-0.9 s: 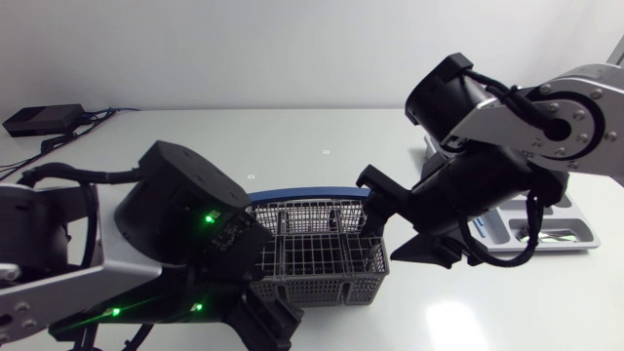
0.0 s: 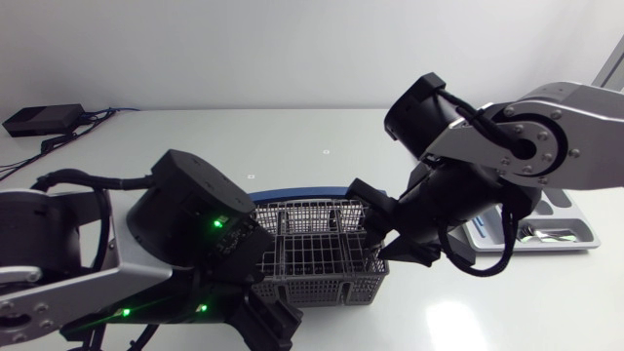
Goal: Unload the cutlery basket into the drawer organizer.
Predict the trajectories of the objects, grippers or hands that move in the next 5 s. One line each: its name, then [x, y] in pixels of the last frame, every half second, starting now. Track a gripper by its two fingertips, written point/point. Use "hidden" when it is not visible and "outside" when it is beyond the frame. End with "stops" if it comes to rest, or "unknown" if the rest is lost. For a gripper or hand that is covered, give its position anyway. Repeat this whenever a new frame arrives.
small metal spoon: [369, 270] [369, 270] [368, 269] [366, 266] [364, 257] [376, 240] [397, 220] [473, 222] [559, 229] [586, 222] [563, 227]
robot's right gripper: [364, 249]/[380, 259] [367, 251]/[378, 258] [369, 252]/[374, 255] [370, 252]/[370, 252] [370, 242]/[370, 242] [376, 219]/[376, 219] [408, 203]/[408, 203] [486, 203]/[486, 203] [560, 214]/[560, 214] [580, 214]/[580, 214] [558, 224]/[558, 224]

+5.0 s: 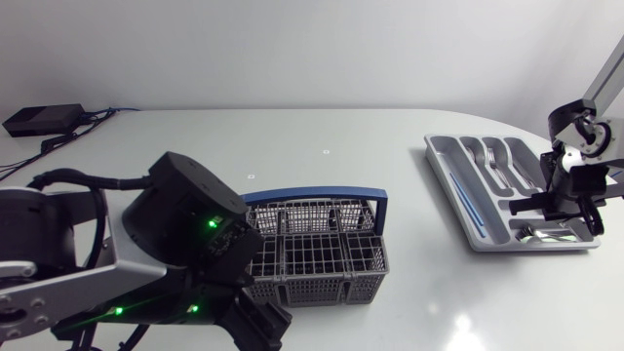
small metal spoon: [563, 227] [544, 236] [541, 234] [541, 234] [541, 234] hidden hidden hidden [541, 234] stops
robot's left gripper: [249, 288]/[288, 330] [244, 289]/[284, 331] [230, 292]/[269, 334] [218, 294]/[257, 333] [204, 293]/[244, 325] [202, 289]/[242, 316] [200, 286]/[241, 310] [181, 265]/[225, 283] [143, 248]/[189, 261] [102, 237]/[153, 245] [92, 226]/[144, 231]
robot's right gripper: [558, 224]/[558, 224] [535, 243]/[560, 239] [519, 207]/[571, 207] [461, 219]/[502, 227] [418, 283]/[457, 274] [395, 302]/[434, 287] [387, 304]/[427, 288] [410, 276]/[455, 261] [450, 242]/[500, 237] [483, 230]/[537, 231] [488, 221]/[542, 223]

